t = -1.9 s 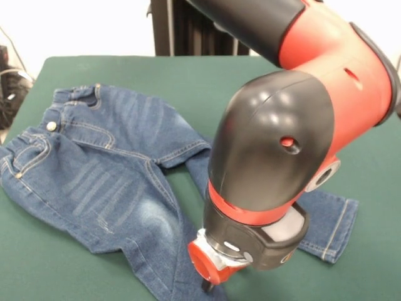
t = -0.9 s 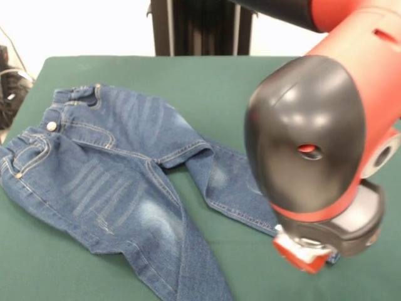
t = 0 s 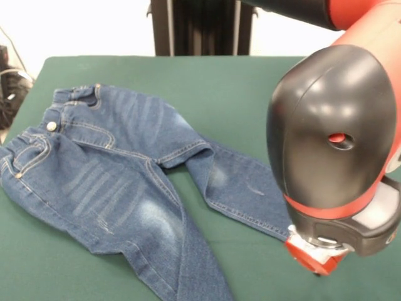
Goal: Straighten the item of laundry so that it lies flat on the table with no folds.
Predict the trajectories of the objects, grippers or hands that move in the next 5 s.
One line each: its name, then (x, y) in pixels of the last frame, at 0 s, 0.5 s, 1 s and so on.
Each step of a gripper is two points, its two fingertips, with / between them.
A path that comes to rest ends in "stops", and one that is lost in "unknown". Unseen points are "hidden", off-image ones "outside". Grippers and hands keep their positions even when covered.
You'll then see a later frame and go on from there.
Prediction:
gripper: (321, 271)/(340, 246) (306, 265)/(324, 241) (284, 265)/(300, 242) (278, 261)/(293, 239) (278, 252)/(290, 232) (283, 239)/(283, 239) (298, 241)/(298, 241) (321, 242)/(321, 242) (338, 242)/(338, 242) (335, 248)/(344, 225) (325, 252)/(334, 229)

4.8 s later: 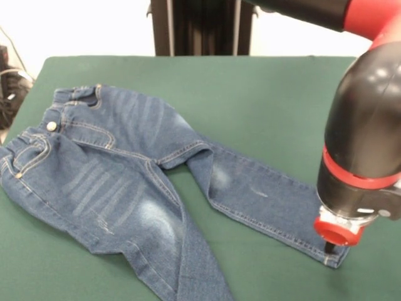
blue jeans: (159, 187) (159, 188) (159, 188) (159, 188) (159, 188) (159, 188) (160, 188) (165, 187) (169, 186) (174, 186) (178, 185)
gripper: (327, 250)/(337, 227) (325, 257)/(333, 235) (326, 262)/(329, 250) (326, 258)/(326, 258) (326, 258)/(326, 258) (327, 257)/(327, 257) (335, 257)/(335, 257) (371, 244)/(371, 244) (392, 230)/(392, 230) outside outside

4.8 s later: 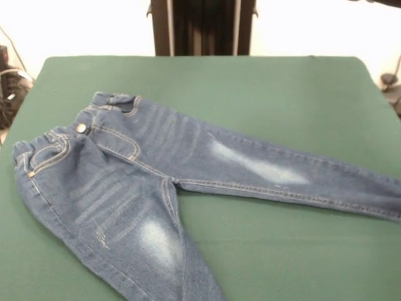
gripper: outside outside outside outside (396, 211)/outside (315, 200)/(332, 183) (243, 205)/(264, 189) (237, 198)/(256, 182) (220, 175)/(237, 160) (192, 166)/(210, 152) (181, 150)/(199, 136)

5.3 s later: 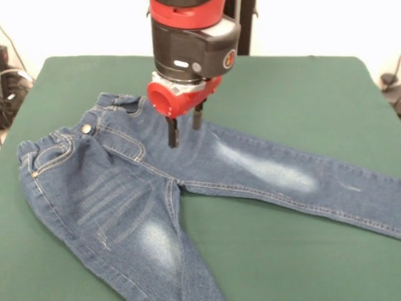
blue jeans: (180, 186) (180, 186) (180, 186) (180, 186) (180, 186) (180, 186) (181, 186) (181, 186) (171, 181) (146, 169) (123, 161)
gripper: (174, 142)/(192, 129) (142, 139)/(160, 127) (124, 135)/(143, 124) (118, 119)/(136, 109) (113, 126)/(129, 116) (122, 136)/(135, 126) (125, 135)/(131, 130) (127, 133)/(127, 133) (114, 119)/(114, 119) (74, 82)/(74, 82) (41, 50)/(41, 50)

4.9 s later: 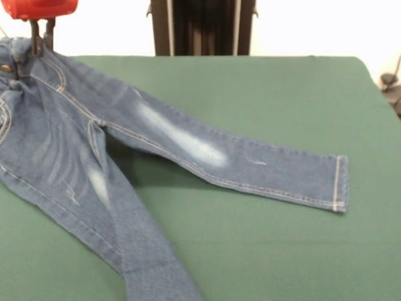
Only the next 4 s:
blue jeans: (122, 158) (125, 172) stops
gripper: (41, 50)/(41, 50) (33, 54)/(57, 50) (35, 48)/(59, 45) (34, 48)/(59, 43) (36, 89)/(63, 81) (72, 133)/(98, 123) (112, 174)/(134, 161) (105, 164)/(128, 151) (14, 103)/(43, 90)

